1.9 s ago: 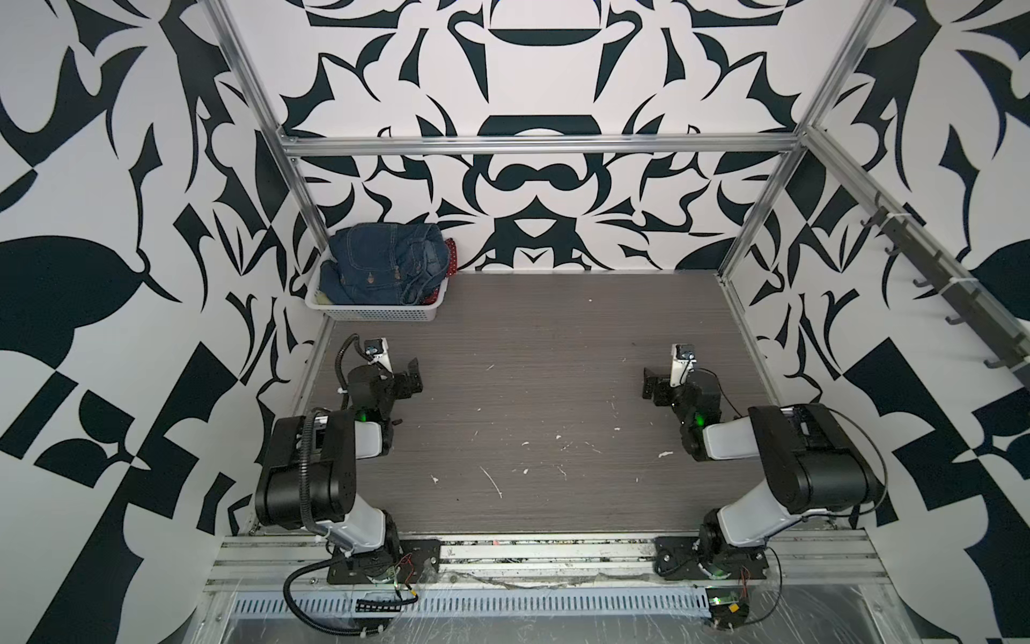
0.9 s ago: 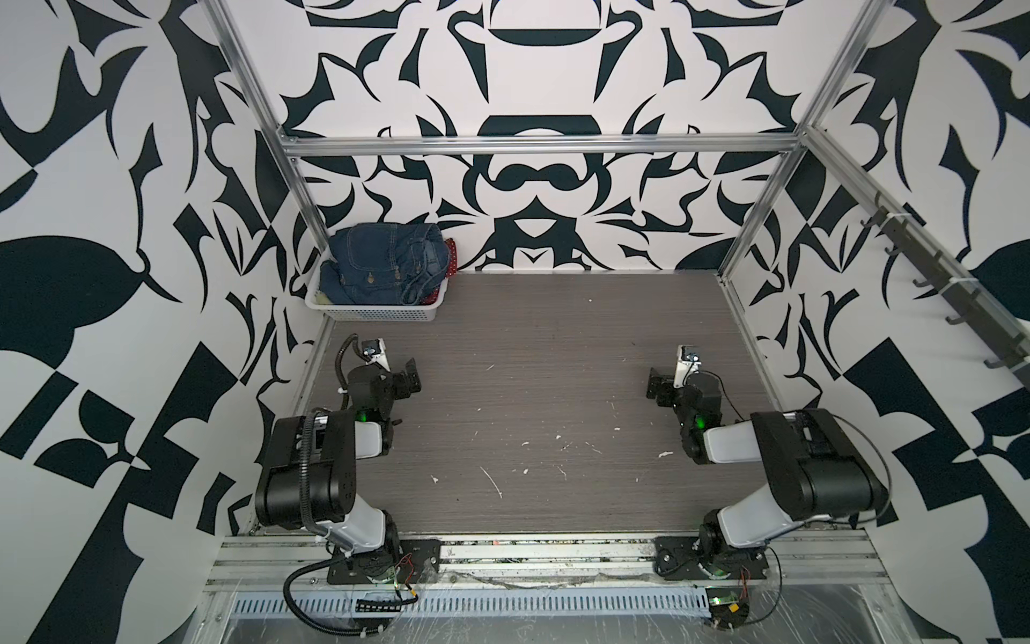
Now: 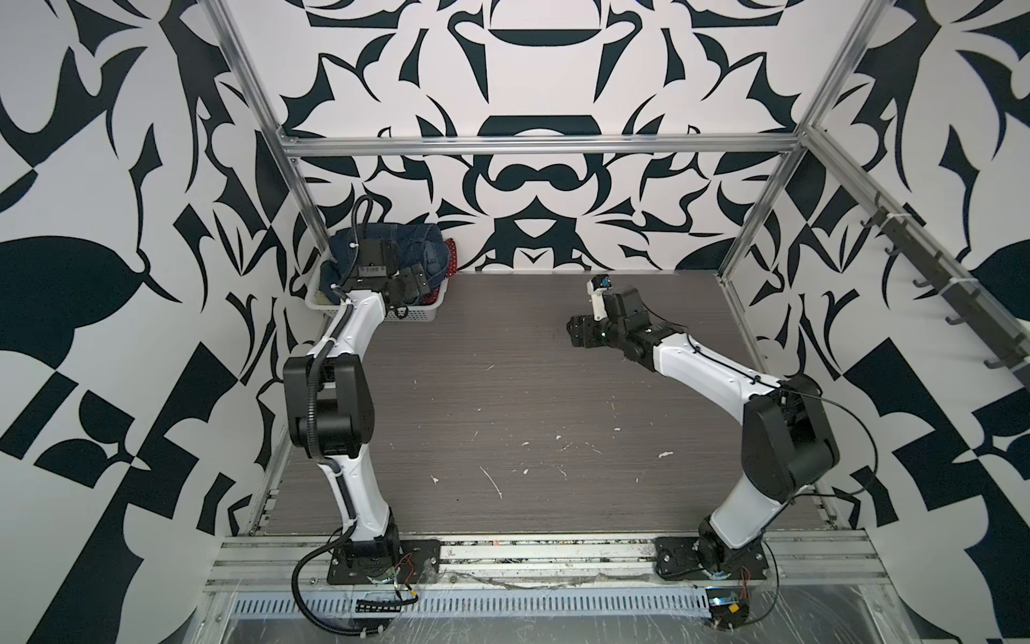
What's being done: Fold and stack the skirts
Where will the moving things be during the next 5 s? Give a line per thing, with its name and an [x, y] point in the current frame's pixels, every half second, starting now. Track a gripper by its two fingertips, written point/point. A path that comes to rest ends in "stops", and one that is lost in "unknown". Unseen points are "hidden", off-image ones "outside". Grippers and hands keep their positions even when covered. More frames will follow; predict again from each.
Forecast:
blue denim skirt: [386, 264] [385, 264] [385, 264] [386, 265] [386, 266] [383, 264] [380, 263] [377, 263] [405, 279] [455, 323] [502, 364]
left gripper: [420, 270]/[425, 290] [422, 271]/[426, 289] [423, 275]/[425, 285] [411, 249]/[412, 255] [413, 172]/[416, 191] [437, 250]/[441, 270] [432, 261]/[434, 275] [421, 258]/[423, 265] [438, 255]/[439, 261] [488, 287]/[490, 292] [535, 317]/[537, 322]
right gripper: [571, 319]/[568, 328] [568, 327]/[565, 336] [568, 332]/[564, 341] [571, 327]/[566, 336] [567, 318]/[562, 324] [553, 334]/[549, 340] [552, 336]/[549, 343] [553, 336]/[550, 343] [561, 334]/[558, 340] [576, 335]/[572, 342] [589, 337]/[584, 344]

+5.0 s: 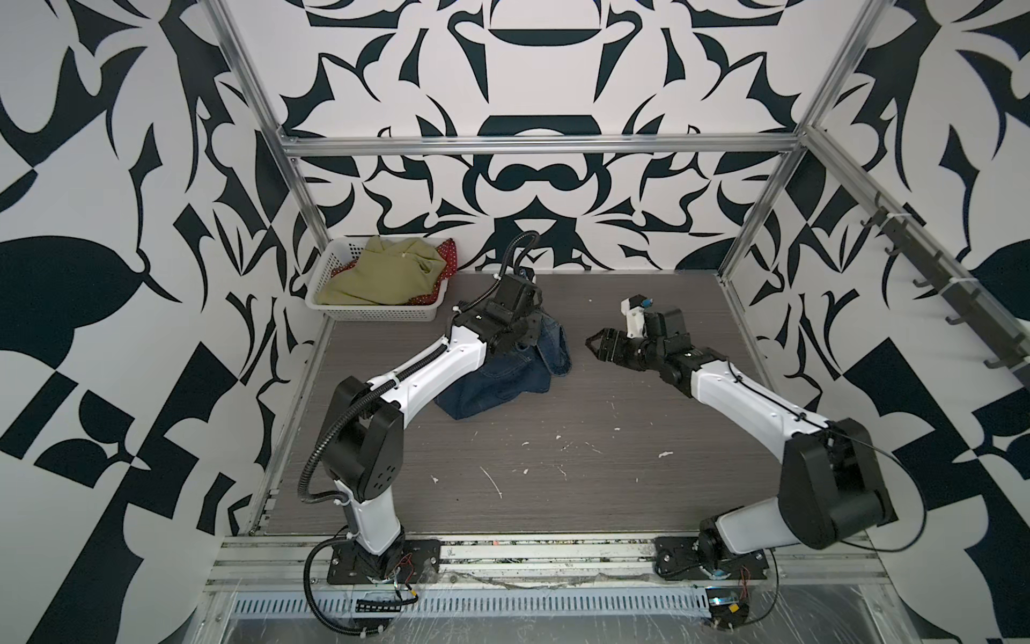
blue denim skirt: [502, 364] [500, 362] [494, 362] [418, 346] [510, 338] [565, 333] [565, 333] [564, 333] [558, 336] [554, 339] [551, 340]
left gripper: [536, 317]/[538, 322] [530, 314]/[531, 319] [497, 335]/[499, 340] [425, 320]/[427, 327] [562, 354]/[559, 368] [592, 370]/[589, 390] [517, 382]/[519, 399] [513, 378]/[513, 386] [495, 320]/[495, 327] [492, 328]/[493, 345] [494, 370]/[497, 388]
right gripper: [591, 336]/[586, 343] [568, 341]/[566, 353] [549, 309]/[549, 316] [468, 258]/[468, 262] [585, 250]/[580, 259] [656, 269]/[648, 281] [666, 321]/[657, 334] [656, 333]/[653, 339] [647, 327]/[645, 332] stops

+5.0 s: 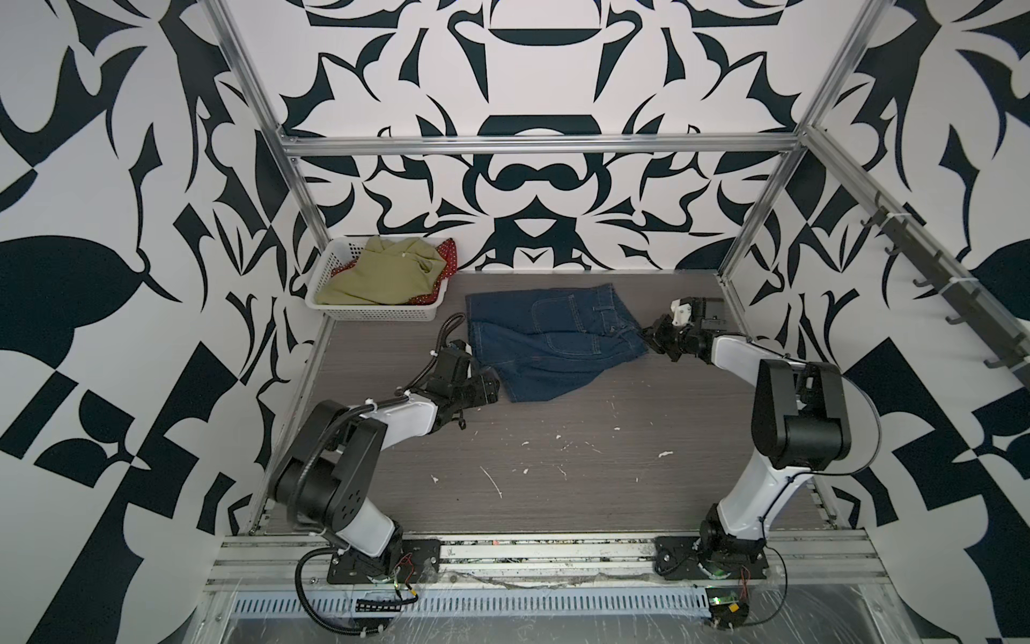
blue denim skirt: [550, 340] [551, 338] [556, 335] [564, 331] [560, 322] [550, 270] [560, 287] [518, 386] [518, 386] [516, 386] [509, 375]
left gripper: [494, 374]/[497, 391] [496, 362]/[497, 372] [485, 341]/[485, 347] [459, 309]/[459, 315] [460, 273]/[460, 280] [469, 210]/[469, 217] [475, 298]/[475, 306] [456, 391]/[457, 412] [482, 372]/[482, 393] [492, 375]/[491, 391] [485, 359]/[485, 369]
right gripper: [644, 330]/[642, 335] [643, 328]/[641, 333] [652, 313]/[651, 318] [675, 284]/[673, 289] [669, 265]/[667, 270] [654, 232]/[653, 237] [664, 263]/[663, 268] [659, 358]/[655, 366] [622, 362]/[616, 376] [607, 374]/[604, 385] [593, 342]/[591, 349]

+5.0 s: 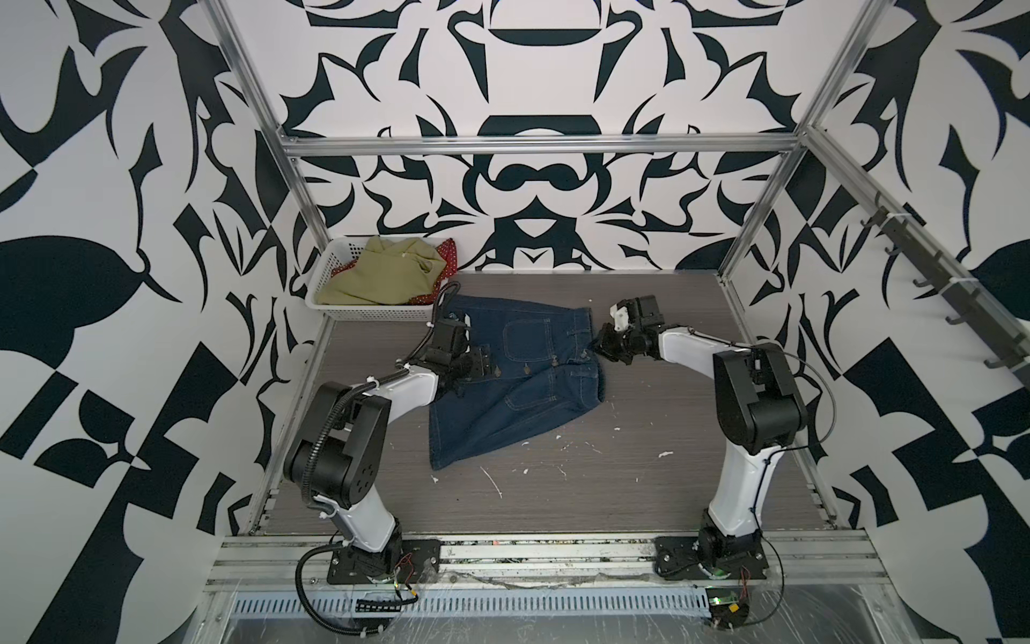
blue denim skirt: [509, 375] [509, 375] [509, 374] [509, 371] [513, 378] [517, 385] [517, 385] [526, 377] [544, 365] stops
left gripper: [486, 357]/[486, 367] [476, 374]/[477, 388] [463, 388]/[464, 404] [445, 399]/[447, 411] [433, 394]/[435, 409] [438, 374]/[441, 391] [464, 346]/[464, 359] [481, 343]/[481, 354] [492, 333]/[492, 345] [476, 390]/[480, 405] [468, 431]/[474, 446]
right gripper: [592, 341]/[591, 348] [598, 358]/[597, 372] [603, 369]/[602, 384] [607, 371]/[605, 379] [618, 380]/[613, 389] [617, 376]/[611, 388] [591, 346]/[589, 354] [595, 343]/[594, 351] [631, 330]/[628, 340] [642, 373]/[637, 383] [647, 405]/[642, 413]

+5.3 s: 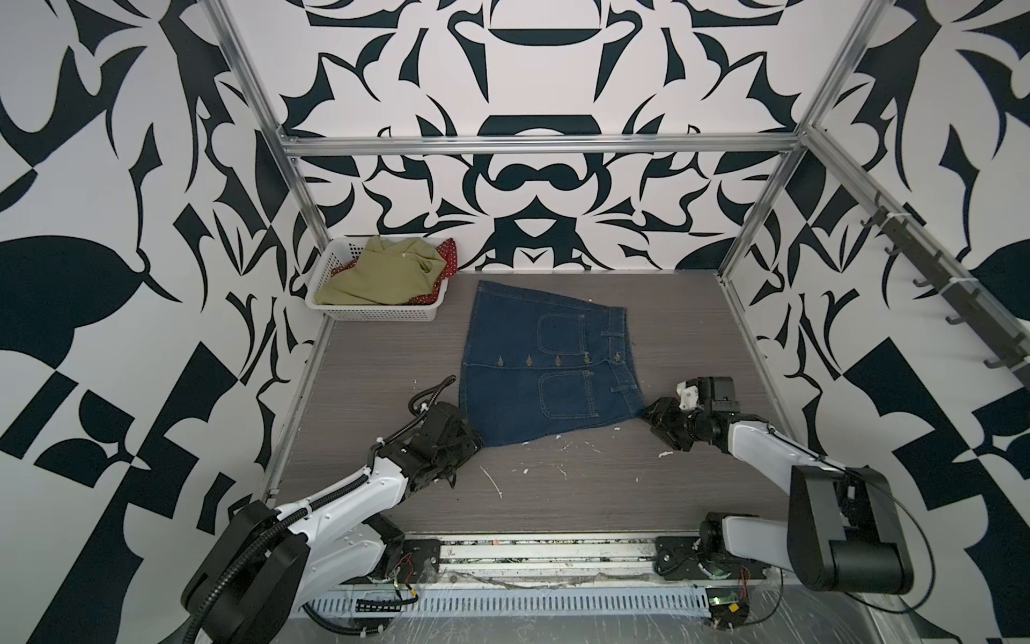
left gripper: [475, 436]/[478, 446] [472, 443]/[473, 449] [467, 445]/[468, 452] [465, 444]/[466, 451] [462, 444]/[464, 451] [448, 443]/[450, 449] [438, 415]/[439, 422] [454, 359]/[454, 365] [466, 314]/[466, 320] [472, 303]/[472, 309] [482, 295]/[481, 305]
right gripper: [641, 411]/[639, 415] [638, 406]/[637, 411] [635, 404]/[634, 409] [633, 410]/[632, 415] [635, 412]/[633, 417] [644, 418]/[642, 423] [657, 425]/[655, 430] [652, 390]/[650, 395] [648, 361]/[647, 366] [646, 352]/[645, 357] [645, 345]/[641, 352]

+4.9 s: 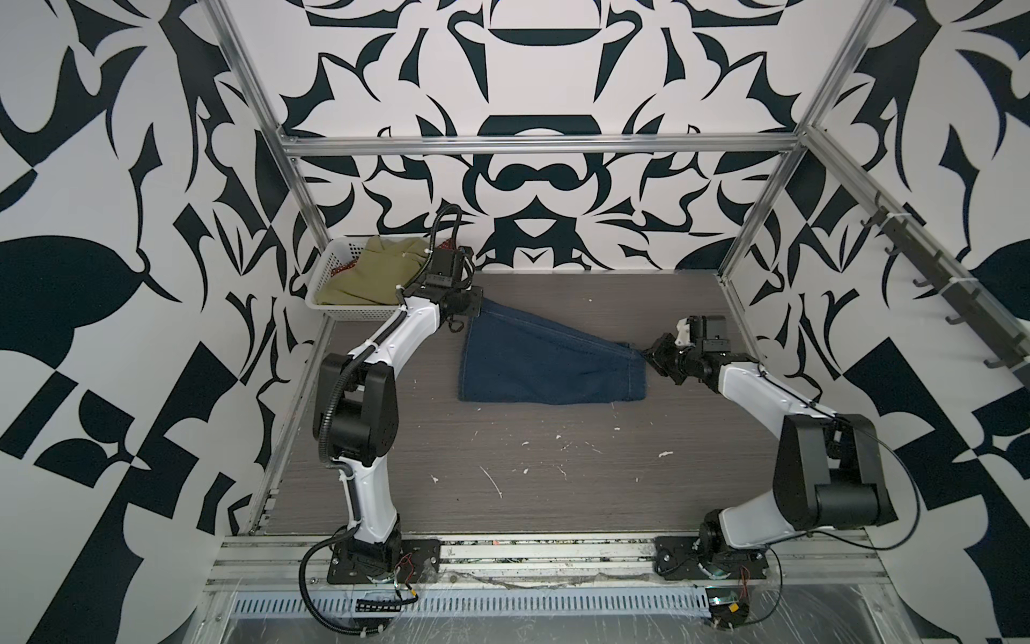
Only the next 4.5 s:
blue denim skirt: [546, 356] [543, 355] [542, 356] [541, 358] [539, 360] [539, 361] [539, 361] [546, 359] [568, 363] [583, 361]
left gripper: [480, 298]/[480, 304] [484, 288]/[482, 304] [479, 336]/[480, 355] [478, 349]/[480, 368] [481, 327]/[483, 346] [521, 336]/[522, 354] [565, 349]/[565, 366] [564, 350]/[564, 366] [580, 354]/[579, 369] [562, 347]/[561, 362]
right gripper: [644, 351]/[642, 356] [644, 315]/[640, 323] [629, 340]/[627, 349] [627, 351]/[623, 361] [635, 335]/[629, 345] [628, 343]/[622, 352] [620, 354]/[615, 362] [628, 357]/[627, 363] [649, 359]/[648, 364] [658, 342]/[656, 347]

